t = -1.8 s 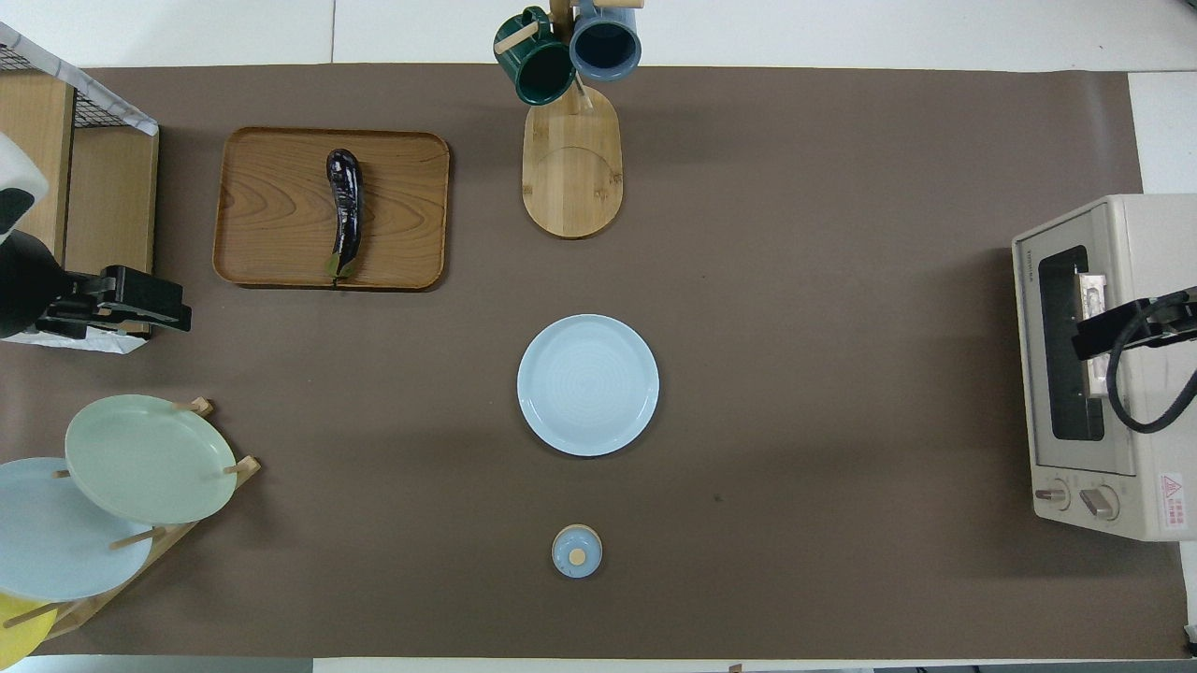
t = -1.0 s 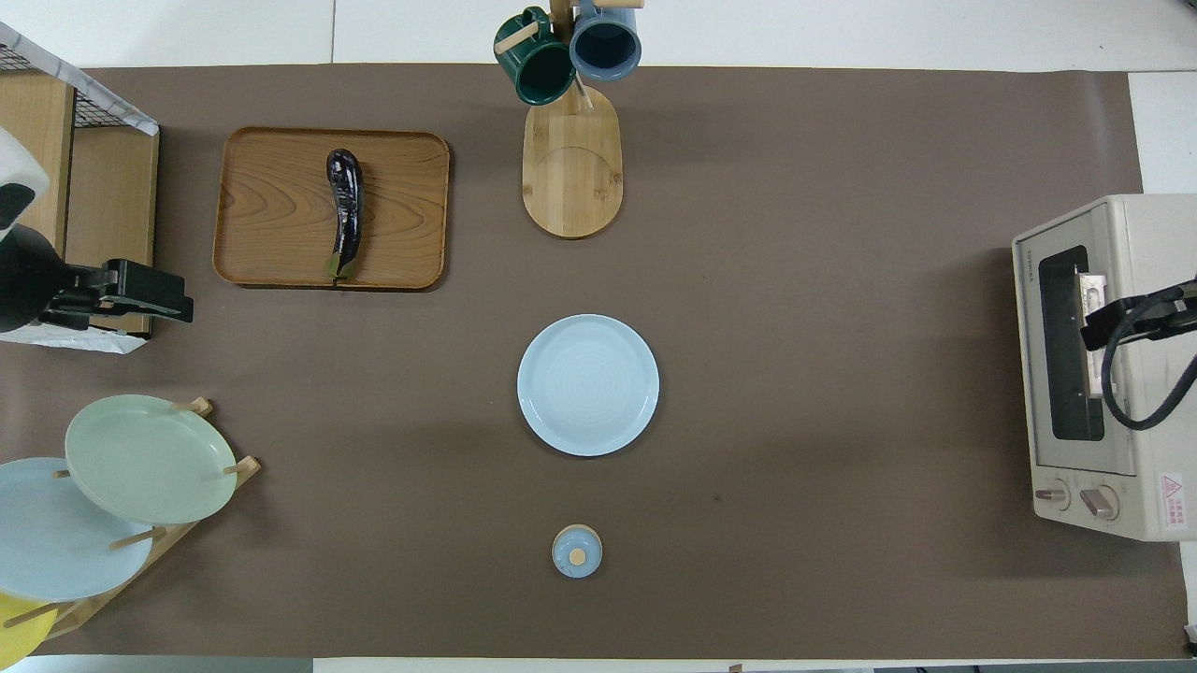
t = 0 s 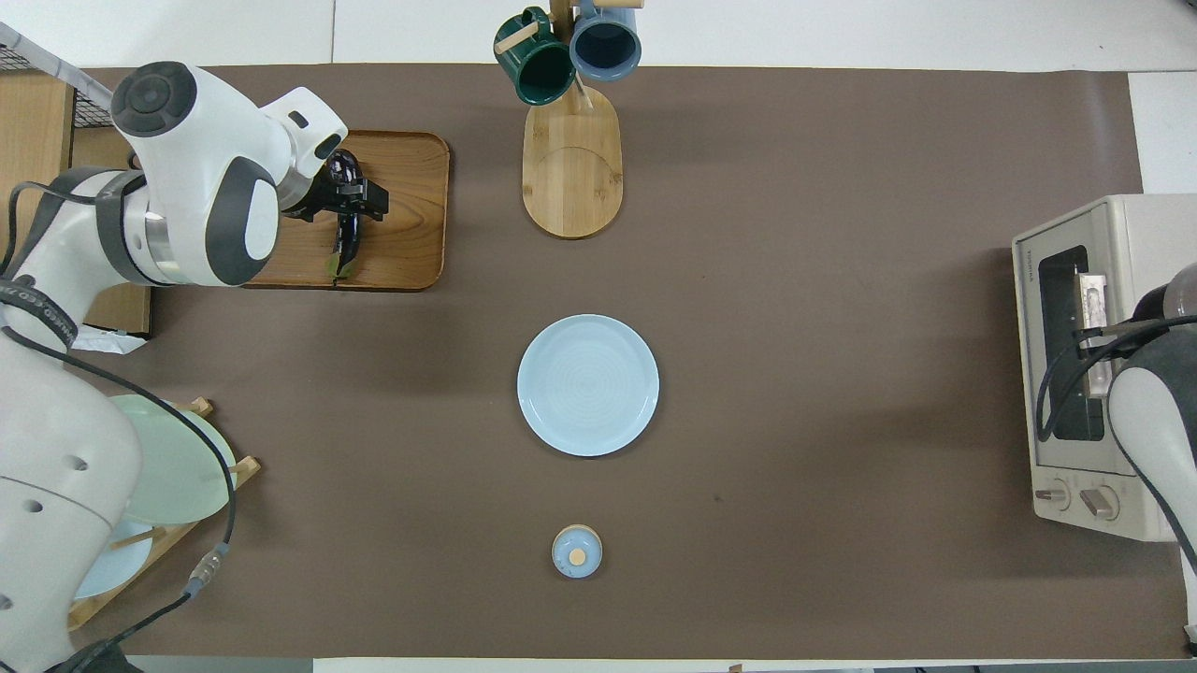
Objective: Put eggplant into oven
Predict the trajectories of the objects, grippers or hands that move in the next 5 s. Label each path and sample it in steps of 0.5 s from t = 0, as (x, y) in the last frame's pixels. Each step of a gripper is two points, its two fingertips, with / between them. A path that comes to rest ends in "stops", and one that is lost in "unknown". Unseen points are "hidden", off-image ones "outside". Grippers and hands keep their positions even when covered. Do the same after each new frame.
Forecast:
dark purple eggplant: (346, 213) (346, 213) (346, 213) (346, 208) (371, 215) (473, 271) (569, 359) (578, 385) stops
toaster oven door: (1074, 340) (1071, 340) (1022, 344) (992, 347) (970, 350) stops
robot's left gripper: (373, 209)/(309, 211) (379, 199)/(316, 199) (379, 207)/(318, 206) (360, 206)/(338, 206) (361, 194)/(338, 196) (498, 264)/(472, 267) (590, 351)/(565, 354) (594, 371)/(570, 374) (603, 356)/(537, 365) (473, 259)/(397, 272) (304, 238)/(222, 246)
robot's right gripper: (1103, 347)/(1102, 347) (1100, 351)/(1099, 351) (1010, 352)/(1009, 352) (920, 350)/(919, 350) (892, 355)/(892, 355) (876, 357)/(875, 357) (874, 348)/(873, 348) (995, 344)/(943, 341) (1045, 334)/(952, 335) (889, 330)/(800, 337) (647, 362)/(567, 363)

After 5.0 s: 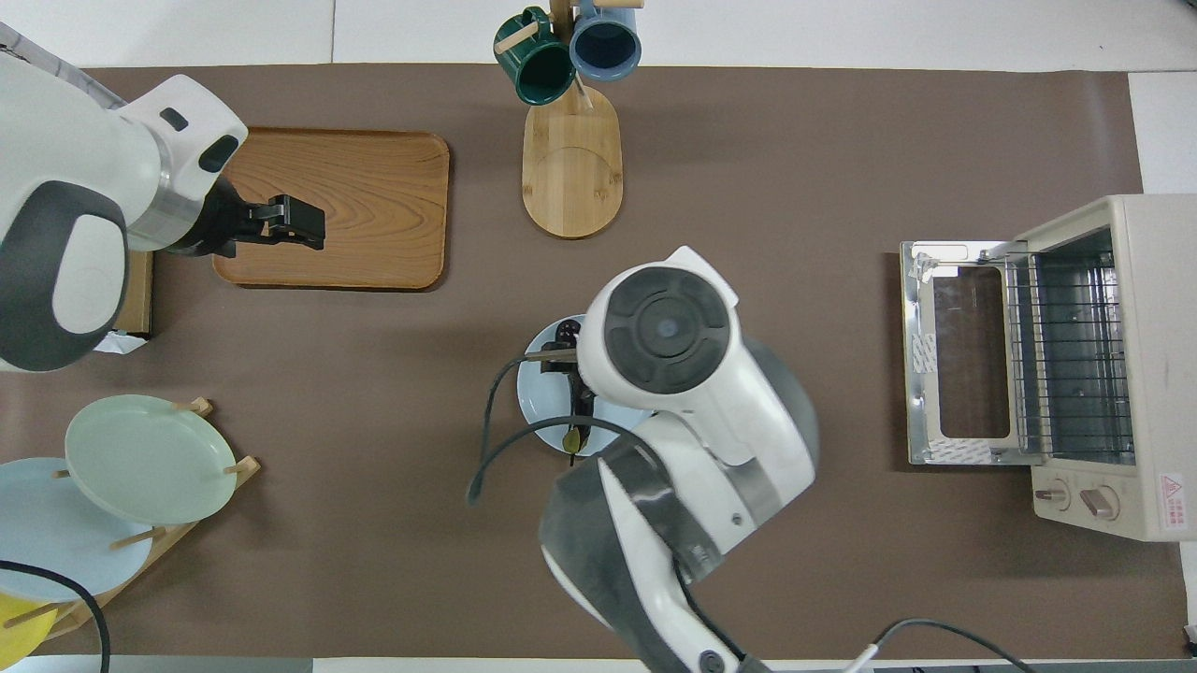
dark purple eggplant: (578, 385) (578, 385) (578, 385) (579, 389) (589, 389) hidden hidden hidden hidden (1068, 336) (1049, 348)
light blue plate: (587, 383) (587, 383) (587, 383) (588, 388) (599, 390) hidden hidden hidden (1046, 338) (1062, 344) (1060, 349)
robot's left gripper: (315, 235)/(234, 244) (253, 284)/(163, 287) (225, 309)/(128, 309) stops
robot's right gripper: (668, 355)/(587, 356) (552, 367)/(481, 371) (542, 379)/(492, 384) (528, 399)/(510, 401) (530, 403)/(527, 403) (614, 349)/(612, 350) (832, 339)/(830, 339) (966, 345)/(964, 346) (992, 358)/(990, 358) (1014, 367)/(1006, 370) (1025, 364)/(979, 379)

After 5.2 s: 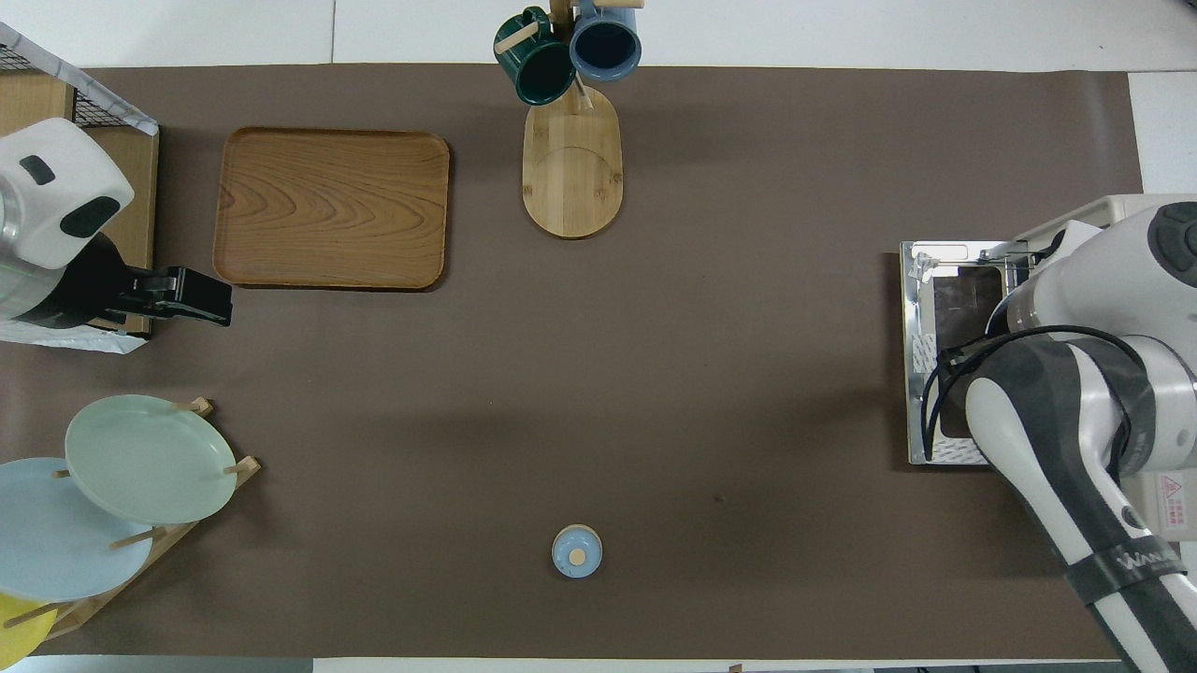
light blue plate: (1066, 350) (1071, 351) (1072, 351) (1072, 351) (1072, 351) hidden hidden hidden hidden (1115, 351) (1115, 351)
toaster oven door: (969, 351) (969, 351) (969, 351) (969, 351) (969, 351) (1004, 346) (1063, 341) (1074, 340) stops
robot's right gripper: (994, 354)/(951, 366) (862, 350)/(861, 350) (864, 353)/(864, 353) (885, 355)/(885, 355) (895, 356)/(895, 356) (987, 339)/(986, 339) (1084, 341)/(1083, 341) (1118, 332)/(1102, 337) (1168, 326)/(1087, 345) (1161, 315)/(1064, 336) (1189, 302)/(1087, 321)

